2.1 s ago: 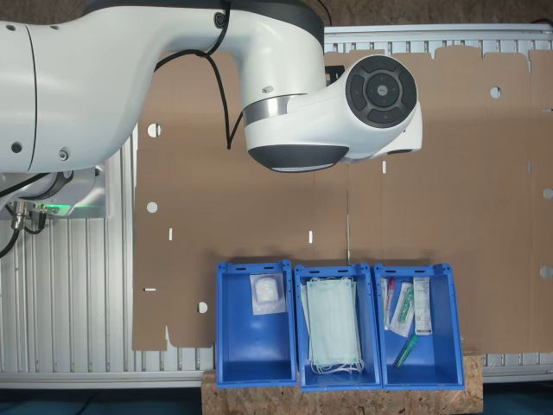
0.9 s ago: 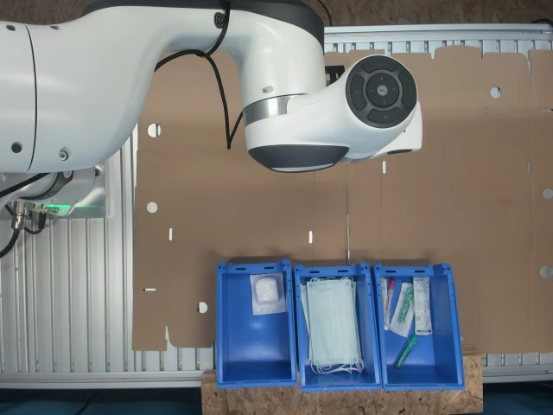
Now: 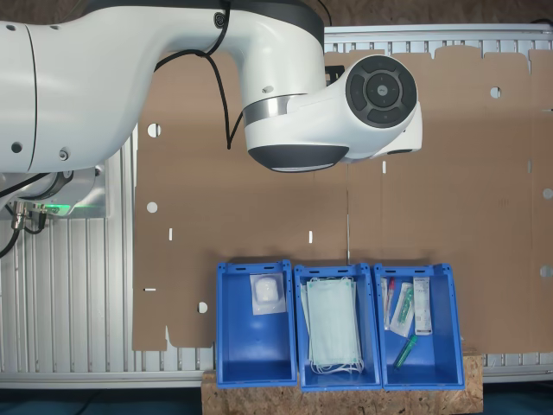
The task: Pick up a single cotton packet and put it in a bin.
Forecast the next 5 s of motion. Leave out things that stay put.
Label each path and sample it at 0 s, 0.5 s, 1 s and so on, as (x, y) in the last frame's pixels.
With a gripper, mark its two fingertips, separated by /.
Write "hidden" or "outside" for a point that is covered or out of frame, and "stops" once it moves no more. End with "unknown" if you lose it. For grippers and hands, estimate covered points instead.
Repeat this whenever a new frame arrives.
gripper: (359, 152)/(311, 154) (359, 152)/(311, 154) (359, 152)/(311, 154) (359, 152)/(311, 154) (359, 152)/(311, 154) (359, 152)/(311, 154) (359, 151)/(311, 153) (351, 139)/(304, 143) (339, 119)/(295, 129) (336, 117)/(296, 129) (328, 120)/(291, 133)

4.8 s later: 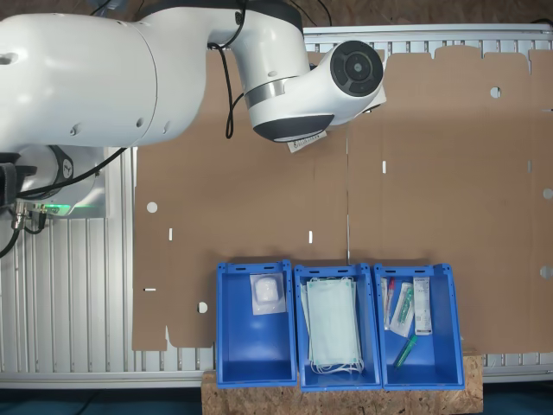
gripper: (330, 119)/(292, 132) (325, 121)/(289, 136) (322, 126)/(289, 142) (320, 123)/(288, 140) (320, 119)/(289, 136) (319, 118)/(288, 136) (318, 124)/(287, 141) stops

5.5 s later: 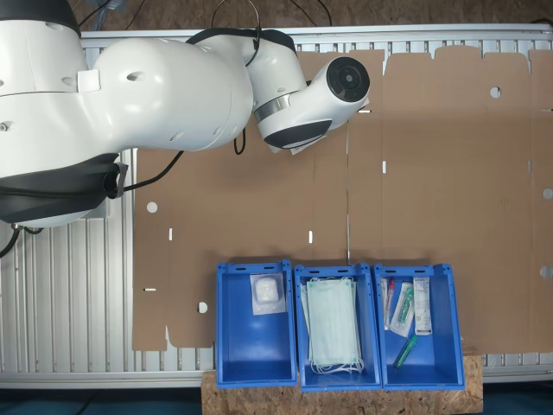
white cotton packet: (302, 130) (302, 130) (302, 130) (303, 128) (304, 126) (304, 126) (304, 126) (306, 126) (314, 122) (312, 131) (307, 190)
gripper: (319, 126)/(288, 144) (319, 126)/(288, 144) (319, 126)/(288, 144) (319, 126)/(288, 144) (311, 131)/(295, 140) (305, 134)/(301, 136) (305, 134)/(301, 136) (306, 134)/(301, 136) (316, 131)/(312, 134) (318, 143)/(312, 145) (316, 201)/(310, 204)

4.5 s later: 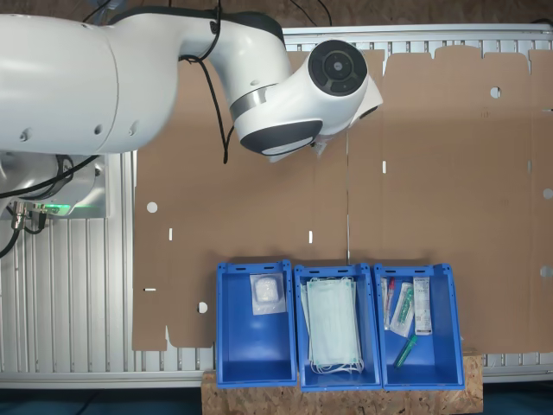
white cotton packet: (312, 131) (307, 190) hidden hidden hidden hidden hidden hidden hidden hidden hidden
gripper: (318, 143)/(312, 145) (316, 201)/(310, 204) (298, 274)/(292, 275) (279, 309)/(273, 310) (271, 318)/(264, 320) (268, 313)/(262, 315) (268, 312)/(262, 314) (267, 313)/(261, 316) (267, 314)/(261, 316) (267, 314)/(261, 316) (281, 308)/(246, 322)

